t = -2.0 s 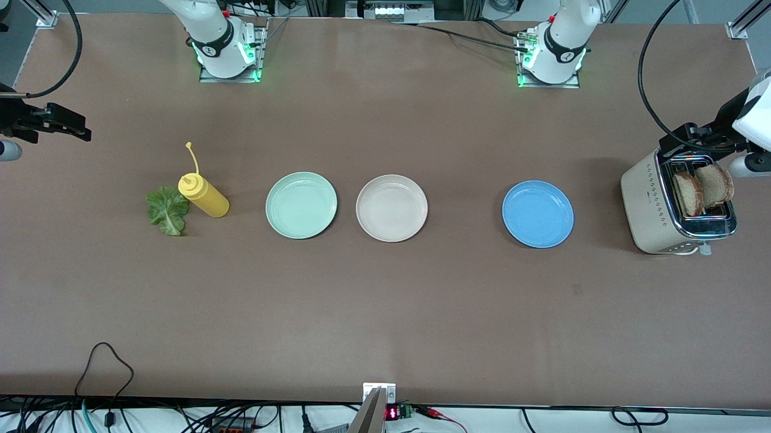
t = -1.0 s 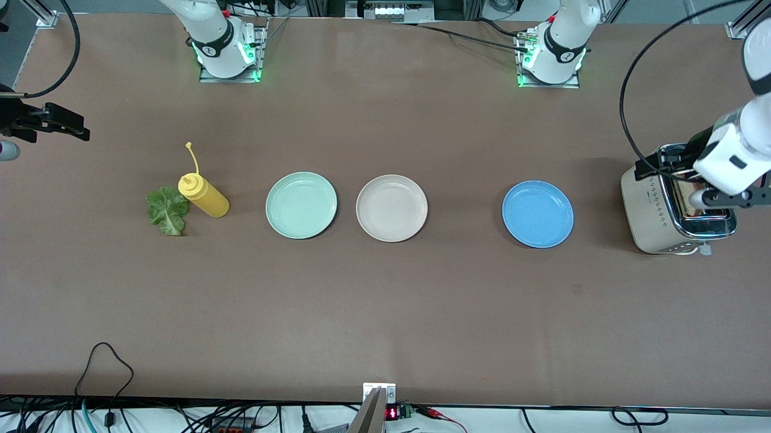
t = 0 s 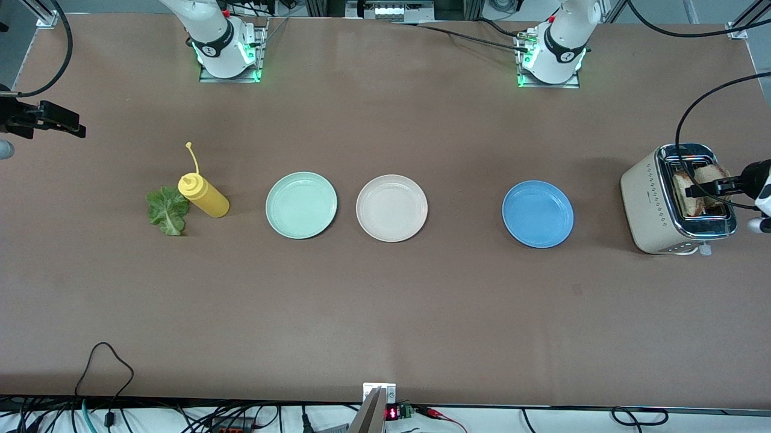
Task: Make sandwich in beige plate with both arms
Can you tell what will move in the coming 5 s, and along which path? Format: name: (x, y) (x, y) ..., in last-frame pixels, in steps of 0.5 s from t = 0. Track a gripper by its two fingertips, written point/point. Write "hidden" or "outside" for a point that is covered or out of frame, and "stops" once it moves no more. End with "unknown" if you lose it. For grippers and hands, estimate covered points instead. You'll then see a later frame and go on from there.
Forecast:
bread slice: (688, 194) (688, 194) (688, 194) (698, 189) (678, 177) (593, 176) (487, 181) (406, 186) (399, 193) (391, 199) (384, 204)
robot's left gripper: (688, 193)/(726, 188) (671, 191)/(704, 186) (681, 189)/(688, 188) (696, 186)/(700, 186) (705, 159)/(710, 160) (580, 157)/(583, 159) (467, 169)/(471, 171) (401, 180)/(403, 181) (395, 198)/(398, 199) (392, 201)/(395, 202) (388, 197)/(390, 197)
robot's right gripper: (34, 134)/(82, 133) (36, 134)/(84, 133) (36, 133)/(84, 132) (37, 134)/(85, 132) (37, 134)/(85, 132) (37, 134)/(85, 132) (40, 134)/(87, 132) (44, 138)/(90, 137) (76, 157)/(116, 155) (98, 173)/(135, 168) (121, 185)/(148, 169)

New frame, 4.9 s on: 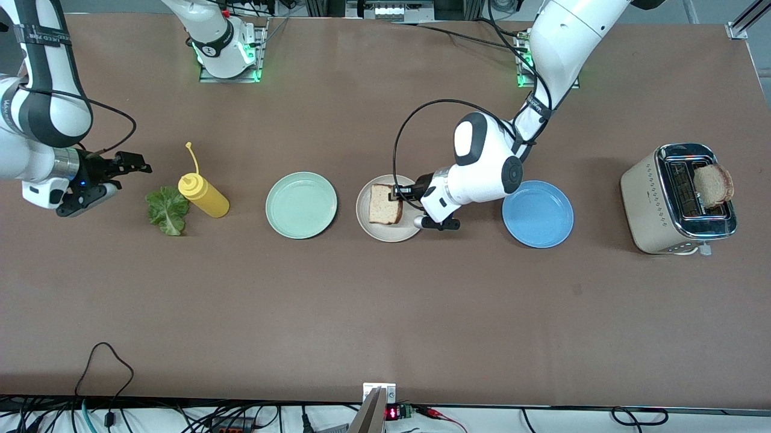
yellow mustard bottle: (204, 195) (204, 195) (204, 195) (211, 196) (209, 195) (206, 193) (206, 192) (206, 192) (206, 192) (211, 195) (223, 201)
robot's left gripper: (388, 197)/(391, 197) (387, 197)/(389, 197) (392, 203)/(395, 204) (398, 206)/(401, 206) (396, 202)/(408, 202) (422, 193)/(446, 195) (487, 209)/(514, 210) (581, 214)/(618, 215) (648, 201)/(693, 201) (662, 176)/(710, 176) (656, 168)/(703, 168)
robot's right gripper: (120, 185)/(148, 170) (141, 192)/(162, 168) (171, 207)/(184, 179) (189, 217)/(201, 187) (188, 216)/(200, 186) (190, 210)/(201, 180) (196, 206)/(205, 176) (197, 208)/(208, 178) (206, 210)/(216, 179) (210, 207)/(218, 187) (216, 218)/(224, 200)

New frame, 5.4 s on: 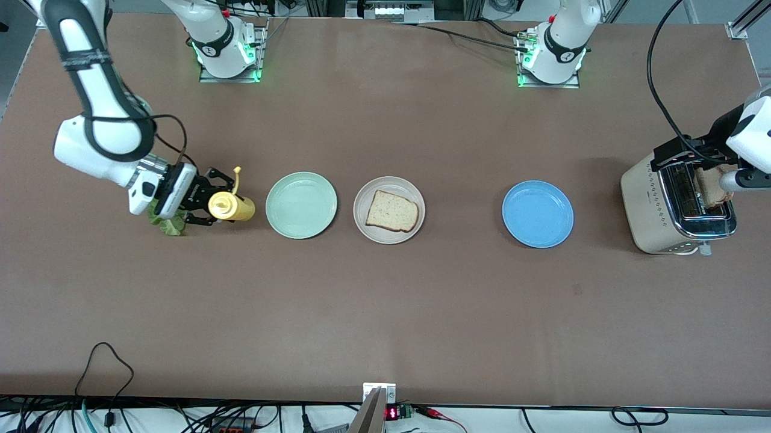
yellow mustard bottle: (231, 206) (263, 198) (301, 186) (326, 178) (342, 183) (331, 193) (298, 200) (261, 204) (220, 204) (197, 205) (202, 207)
robot's right gripper: (234, 219)/(244, 201) (261, 211)/(271, 194) (290, 197)/(302, 182) (313, 184)/(326, 170) (337, 194)/(348, 181) (343, 201)/(354, 188) (294, 216)/(307, 201) (233, 208)/(244, 191) (198, 215)/(205, 196) (206, 220)/(212, 203) (215, 222)/(220, 205)

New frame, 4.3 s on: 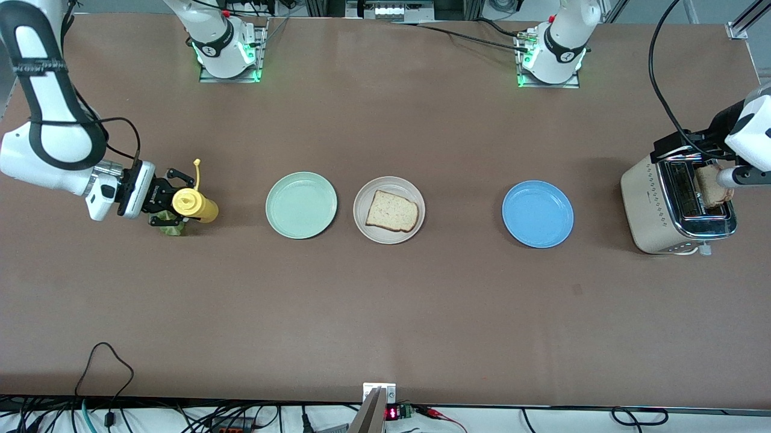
yellow mustard bottle: (195, 204) (200, 206) (205, 208) stops
robot's right gripper: (200, 218)/(206, 200) (213, 222)/(219, 205) (215, 223)/(221, 206) (215, 223)/(221, 205) (209, 229)/(219, 198) (203, 229)/(214, 198) (190, 224)/(201, 194) (160, 217)/(173, 188) (133, 217)/(151, 189) (117, 213)/(143, 203) (124, 205)/(152, 211)

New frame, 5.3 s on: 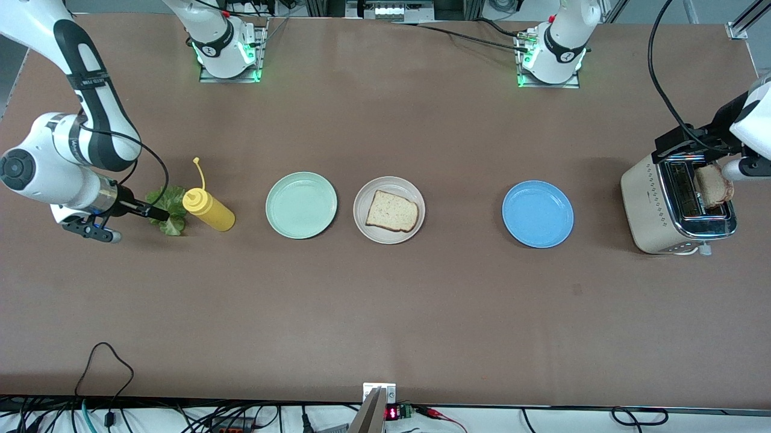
green lettuce leaf: (167, 209) (167, 209) (167, 209) (167, 209) (165, 209) (160, 209) (143, 187) (132, 158) (196, 160) (289, 176) (344, 204)
robot's right gripper: (137, 208)/(165, 217) (147, 210)/(176, 218) (150, 211)/(175, 216) (161, 215)/(166, 216) (162, 215)/(164, 215) (153, 215)/(155, 216) (133, 193)/(135, 194) (115, 159)/(118, 160) (184, 162)/(186, 163) (278, 177)/(280, 179) (337, 203)/(337, 205)

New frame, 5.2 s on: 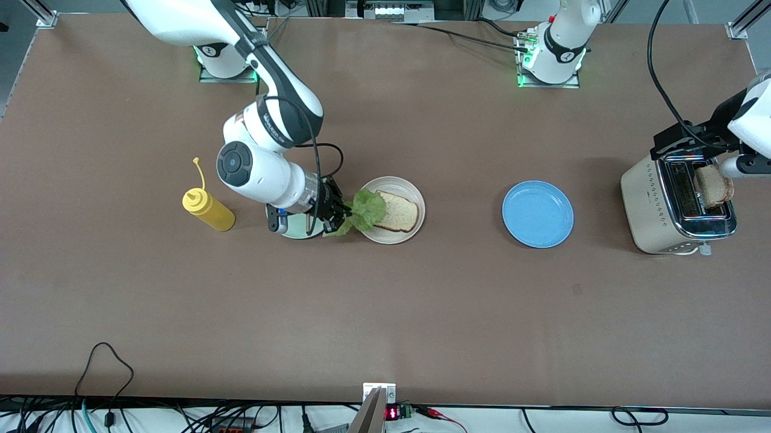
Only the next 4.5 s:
green lettuce leaf: (361, 213) (389, 218) stops
robot's left gripper: (653, 155)/(701, 155) (653, 155)/(701, 155) (653, 155)/(701, 155) (653, 156)/(701, 155) (652, 160)/(699, 160) (665, 175)/(712, 174) (697, 194)/(737, 186) (725, 196)/(762, 191) (721, 191)/(756, 188) (705, 188)/(738, 186)
robot's right gripper: (347, 211)/(347, 214) (374, 215)/(374, 218) (383, 210)/(383, 213) (386, 202)/(385, 219) (386, 192)/(386, 224) (324, 181)/(336, 215) (217, 185)/(239, 211) (107, 173)/(144, 183) (36, 148)/(83, 153) (32, 147)/(79, 152)

